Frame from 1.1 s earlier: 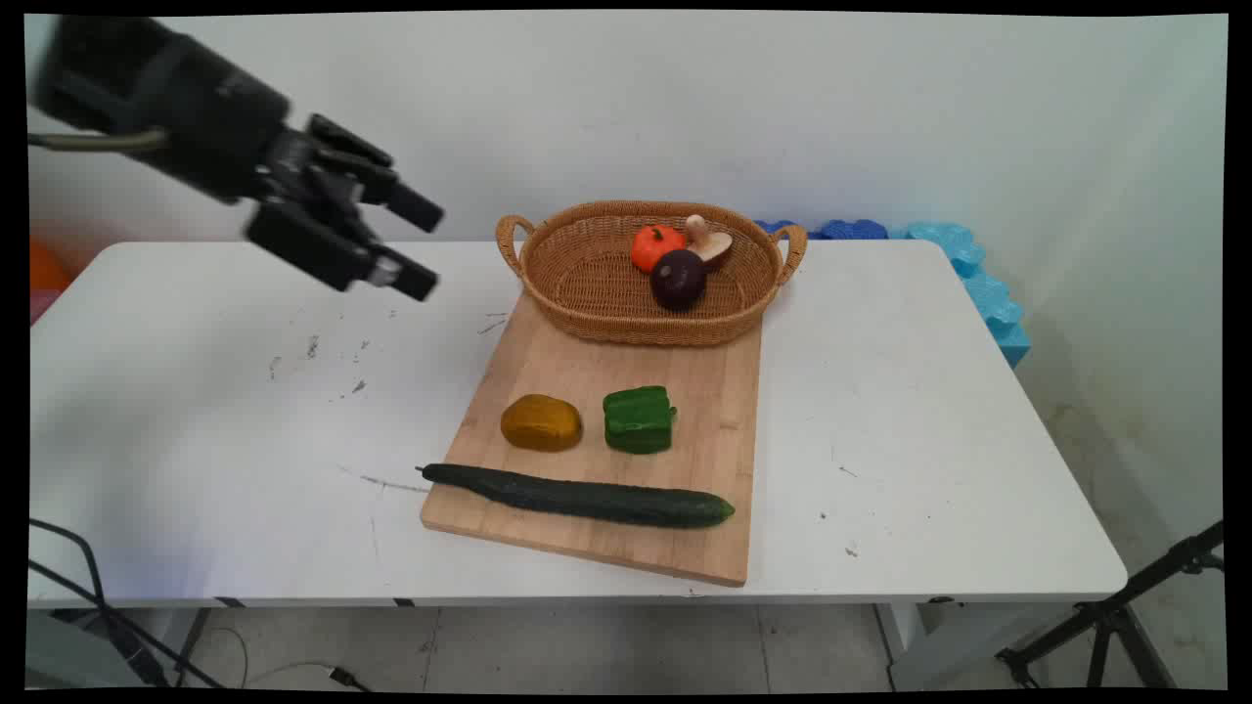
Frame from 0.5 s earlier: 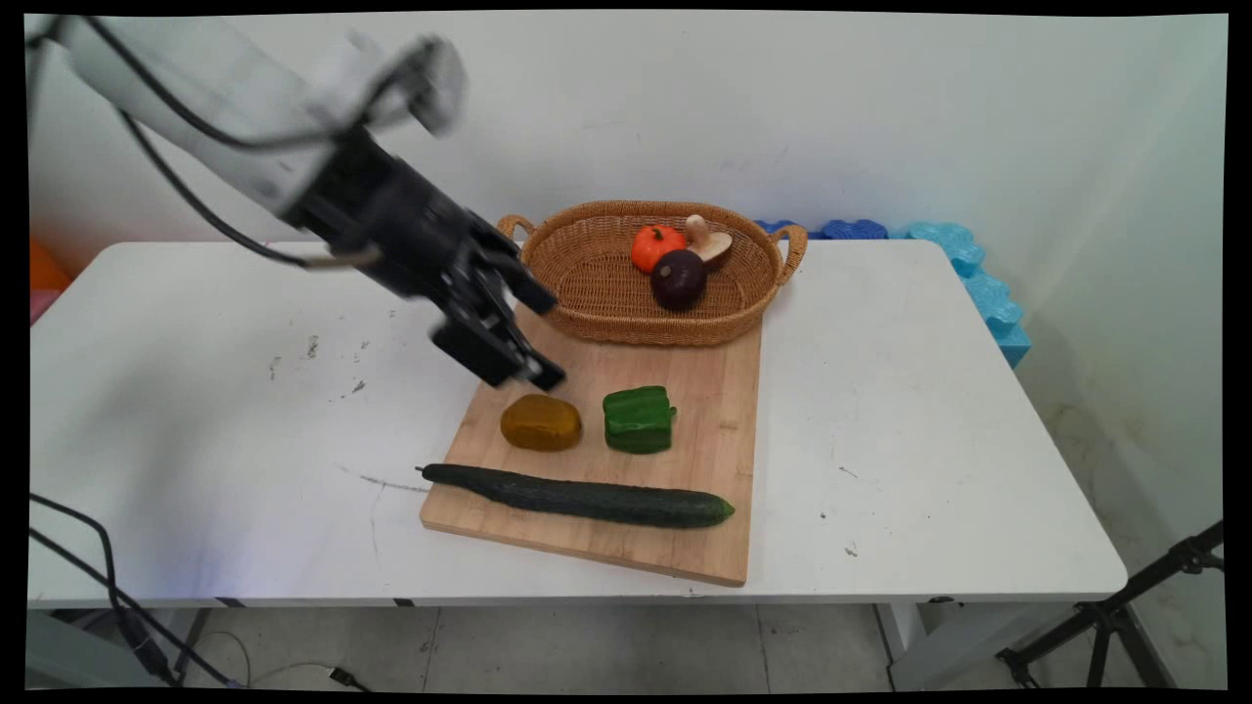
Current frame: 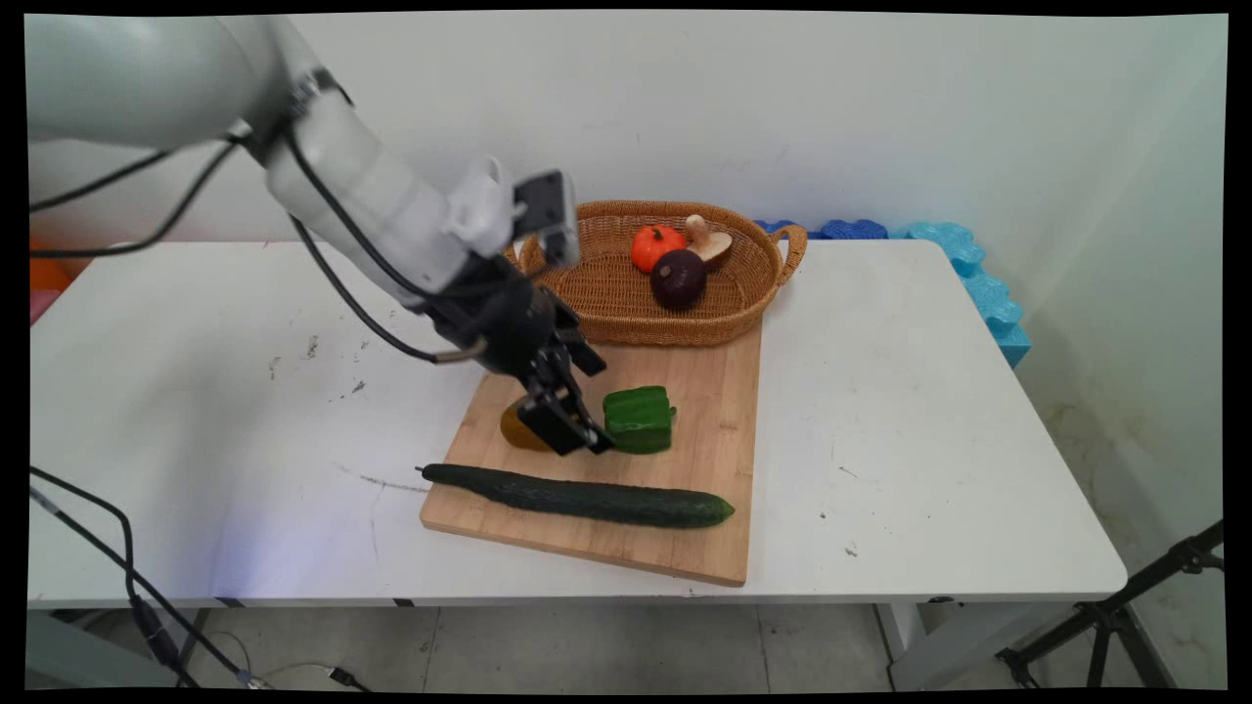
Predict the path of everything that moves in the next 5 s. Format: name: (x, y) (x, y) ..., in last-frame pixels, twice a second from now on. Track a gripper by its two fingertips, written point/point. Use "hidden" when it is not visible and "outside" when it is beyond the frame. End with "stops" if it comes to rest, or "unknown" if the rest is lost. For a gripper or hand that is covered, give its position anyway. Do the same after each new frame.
long green cucumber: (583, 501) (583, 501) (583, 501) (583, 501) (584, 497) (584, 477) (577, 396) (571, 316) (561, 256) (548, 238) (540, 235)
black robot gripper: (599, 370)/(604, 448) (608, 403)/(610, 481) (606, 438)/(597, 518) (611, 462)/(605, 525) (617, 473)/(610, 517) (622, 462)/(615, 491) (623, 374)/(617, 403) (624, 287)/(619, 315) (619, 222)/(613, 249) (606, 202)/(597, 227) (599, 198)/(587, 223)

